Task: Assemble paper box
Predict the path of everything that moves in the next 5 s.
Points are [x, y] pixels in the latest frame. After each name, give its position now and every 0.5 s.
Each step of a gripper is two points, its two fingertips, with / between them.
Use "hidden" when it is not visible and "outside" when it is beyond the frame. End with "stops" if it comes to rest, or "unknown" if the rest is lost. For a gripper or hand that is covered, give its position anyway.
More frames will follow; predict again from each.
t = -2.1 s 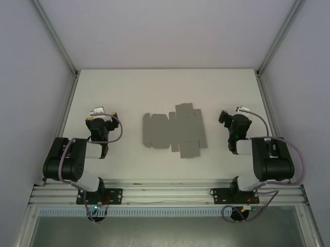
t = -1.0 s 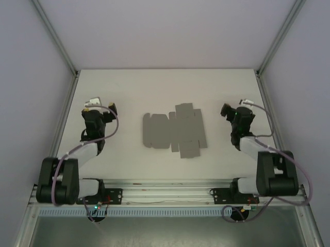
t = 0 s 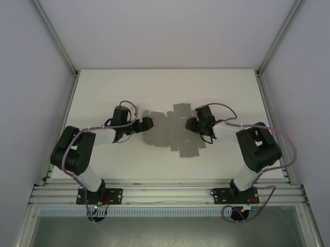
grey cardboard box: [175, 129] [175, 126] [175, 115] [175, 104] [178, 114] [169, 128] [173, 135] stops
left gripper: [152, 122]/[150, 127] [154, 120]/[153, 122] [152, 112]/[151, 114] [150, 104]/[149, 105] [142, 112]/[140, 117] [150, 113]/[148, 117] [158, 97]/[156, 102] [163, 105]/[162, 110] [165, 108]/[164, 113] [163, 109]/[161, 114] [159, 109]/[157, 113]
right gripper: [187, 124]/[189, 128] [186, 121]/[188, 124] [194, 118]/[196, 120] [203, 114]/[204, 116] [199, 120]/[200, 122] [188, 122]/[189, 125] [183, 119]/[184, 122] stops

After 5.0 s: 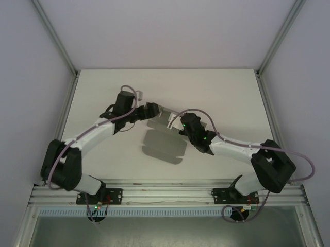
left gripper: [159, 109]/[157, 113] [145, 123]/[143, 127] [154, 123]/[152, 128] [158, 123]/[156, 125] [157, 126]/[156, 128] [161, 125]/[159, 127] [151, 114]/[150, 117] [146, 109]/[145, 113] [157, 122]/[156, 125] [162, 125]/[161, 128] [164, 126]/[162, 129]
right gripper: [183, 121]/[184, 123] [184, 126]/[185, 129] [184, 127]/[185, 130] [184, 127]/[185, 130] [185, 127]/[186, 130] [184, 126]/[185, 129] [183, 118]/[183, 121] [182, 112]/[182, 115] [184, 113]/[184, 116] stops

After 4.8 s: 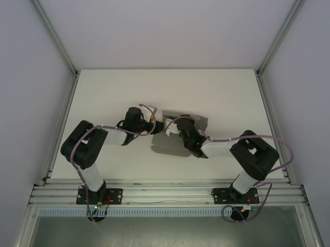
right gripper: [185, 114]/[185, 117] [184, 114]/[184, 117] [184, 115]/[184, 118] [184, 116]/[184, 119] [184, 117]/[183, 120] [183, 117]/[182, 120] [177, 116]/[178, 120] [171, 116]/[173, 120] [169, 115]/[171, 120] [173, 118]/[175, 123] [182, 123]/[184, 128]

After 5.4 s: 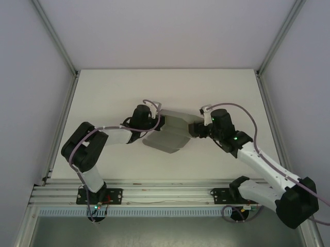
right gripper: [189, 127]/[190, 132] [189, 126]/[190, 131] [189, 125]/[190, 129] [189, 118]/[189, 125] [183, 117]/[183, 124] [176, 113]/[177, 119] [191, 122]/[191, 129] [193, 127]/[194, 132] [186, 124]/[187, 129] [186, 119]/[187, 126] [188, 118]/[188, 125]

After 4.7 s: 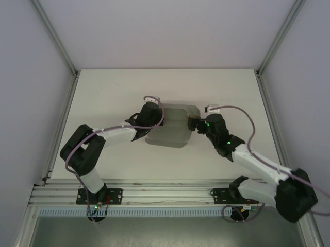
grey cardboard box: [171, 125] [170, 125] [169, 126] [171, 124] [174, 119] [176, 120] [177, 120] [179, 120] [175, 121] [171, 129] [163, 142]
left gripper: [163, 117]/[160, 118] [163, 118]/[160, 119] [162, 118]/[159, 119] [162, 118]/[159, 119] [164, 117]/[161, 118] [166, 117]/[163, 118] [167, 117]/[164, 118] [169, 117]/[166, 118] [167, 117]/[163, 118] [164, 121]/[162, 121] [165, 131]/[163, 128]
right gripper: [189, 117]/[189, 126] [187, 118]/[187, 125] [184, 119]/[185, 124] [182, 117]/[184, 120] [179, 113]/[183, 113] [180, 113]/[184, 113] [181, 113]/[185, 113] [183, 114]/[187, 113] [179, 110]/[180, 117] [193, 112]/[193, 120] [210, 124]/[208, 132]

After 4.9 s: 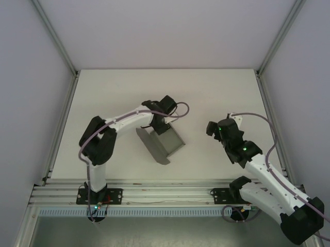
grey cardboard box: [162, 143] [167, 139] [169, 138] [169, 136] [168, 132] [167, 127] [168, 127] [169, 127] [170, 127] [171, 126] [174, 123]
left gripper: [164, 131]/[162, 129] [170, 130]/[169, 127] [174, 126]/[174, 122] [166, 121]/[165, 119] [150, 116]/[148, 118] [134, 112]/[131, 117] [139, 114]/[136, 119] [149, 118]/[146, 122] [153, 122]/[151, 126] [146, 126]/[144, 130] [145, 124]/[143, 129]
right gripper: [210, 124]/[208, 132] [211, 125]/[209, 133] [207, 127]/[206, 135] [199, 129]/[199, 135] [189, 130]/[191, 133] [180, 131]/[183, 131] [179, 126]/[182, 128] [179, 120]/[182, 125] [181, 121]/[184, 127] [183, 131]/[185, 135] [184, 132]/[187, 134]

